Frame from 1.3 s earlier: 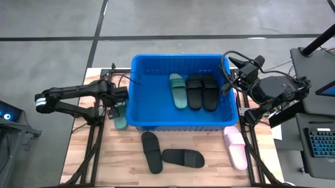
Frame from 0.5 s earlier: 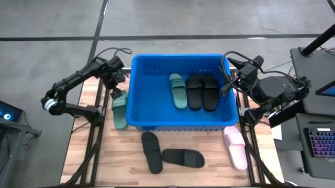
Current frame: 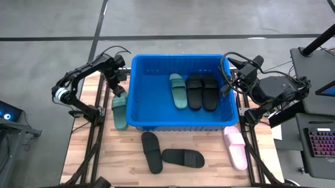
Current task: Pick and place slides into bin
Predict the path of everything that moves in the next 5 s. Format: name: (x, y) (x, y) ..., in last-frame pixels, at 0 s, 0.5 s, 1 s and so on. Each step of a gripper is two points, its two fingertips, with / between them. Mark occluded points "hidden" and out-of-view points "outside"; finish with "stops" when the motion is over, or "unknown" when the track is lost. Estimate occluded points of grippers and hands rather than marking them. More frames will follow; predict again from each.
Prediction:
green slide sandal: (120, 110) (120, 111) (121, 112) (121, 113) (122, 115) (122, 116) (121, 116) (119, 114) (117, 112) (116, 102) (113, 92)
robot's left gripper: (116, 92)/(120, 97) (116, 95)/(119, 100) (117, 97)/(120, 102) (118, 100)/(121, 103) (116, 104)/(120, 106) (118, 105)/(120, 106) (116, 106)/(116, 106) (113, 103)/(113, 103) (112, 101)/(112, 101) (111, 96)/(111, 96) (107, 88)/(107, 88)

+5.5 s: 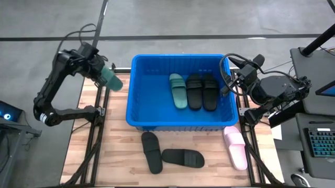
green slide sandal: (108, 77) (103, 60) (110, 49) (136, 57) (159, 73) (165, 87) (159, 91) (161, 92) stops
robot's left gripper: (100, 75)/(100, 75) (92, 60)/(92, 60) (102, 51)/(102, 51) (128, 52)/(128, 52) (149, 68)/(149, 68) (158, 85)/(158, 85) (157, 86)/(157, 86) (159, 87)/(159, 87) (158, 83)/(158, 83) (160, 79)/(160, 80) (158, 80)/(158, 84)

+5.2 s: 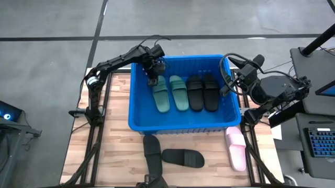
robot's left gripper: (158, 79)/(158, 83) (151, 80)/(152, 86) (150, 88)/(150, 88) (150, 89)/(150, 89) (155, 89)/(155, 89) (154, 88)/(154, 88) (159, 83)/(159, 83) (161, 76)/(161, 76) (158, 82)/(157, 83) (155, 72)/(151, 81) (132, 71)/(132, 72)
robot's right gripper: (219, 66)/(228, 58) (219, 66)/(228, 58) (219, 66)/(228, 58) (219, 66)/(228, 58) (219, 66)/(228, 58) (219, 66)/(228, 58) (219, 66)/(228, 58) (219, 66)/(227, 58) (215, 71)/(222, 62) (206, 94)/(208, 84) (214, 118)/(212, 106)

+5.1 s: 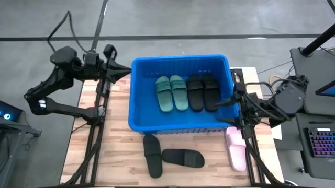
pink slide sandal: (236, 148) (236, 148) (236, 148) (236, 148) (236, 148) (236, 148) (236, 148) (236, 150) (235, 155) (232, 152) (224, 135)
robot's left gripper: (131, 70)/(131, 70) (130, 78)/(130, 79) (130, 77)/(130, 77) (134, 79)/(134, 80) (134, 79)/(134, 80) (134, 79)/(134, 80) (135, 80)/(135, 80) (135, 80)/(135, 80) (136, 79)/(136, 79) (138, 78)/(138, 78) (137, 72)/(137, 72)
robot's right gripper: (216, 118)/(214, 106) (225, 132)/(222, 121) (234, 147)/(232, 137) (240, 152)/(239, 142) (239, 155)/(238, 146) (240, 156)/(241, 148) (237, 151)/(239, 144) (235, 146)/(239, 139) (238, 142)/(238, 141) (232, 150)/(232, 150) (226, 138)/(226, 138)

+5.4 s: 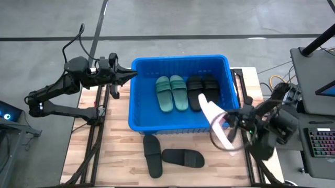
pink slide sandal: (217, 122) (191, 103) (170, 93) (153, 90) (150, 90) (146, 91) (146, 94) (146, 97) (145, 101) (144, 103) (144, 103)
robot's left gripper: (137, 72)/(137, 73) (129, 69)/(129, 70) (126, 74)/(126, 75) (111, 70)/(111, 70) (107, 69)/(107, 70) (108, 69)/(108, 70) (110, 70)/(110, 71) stops
robot's right gripper: (218, 111)/(218, 111) (192, 90)/(192, 90) (170, 81)/(170, 81) (155, 79)/(155, 79) (153, 80)/(153, 80) (152, 81)/(152, 81) (152, 86)/(152, 86) (148, 87)/(151, 85) (143, 91)/(149, 88) (142, 95)/(147, 91) (143, 104)/(144, 99)

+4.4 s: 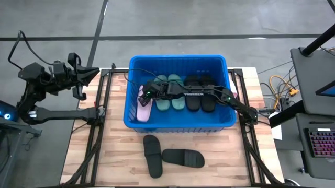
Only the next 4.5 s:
pink slide sandal: (144, 103) (144, 103) (143, 103) (144, 102) (144, 101) (145, 100) (144, 97) stops
robot's right gripper: (143, 95)/(148, 91) (143, 105)/(144, 99) (147, 104)/(147, 104) (148, 94)/(148, 94) (145, 92)/(145, 92) (140, 101)/(141, 98) (142, 95)/(142, 94) (142, 83)/(142, 83) (142, 82)/(142, 82) (139, 76)/(140, 75)

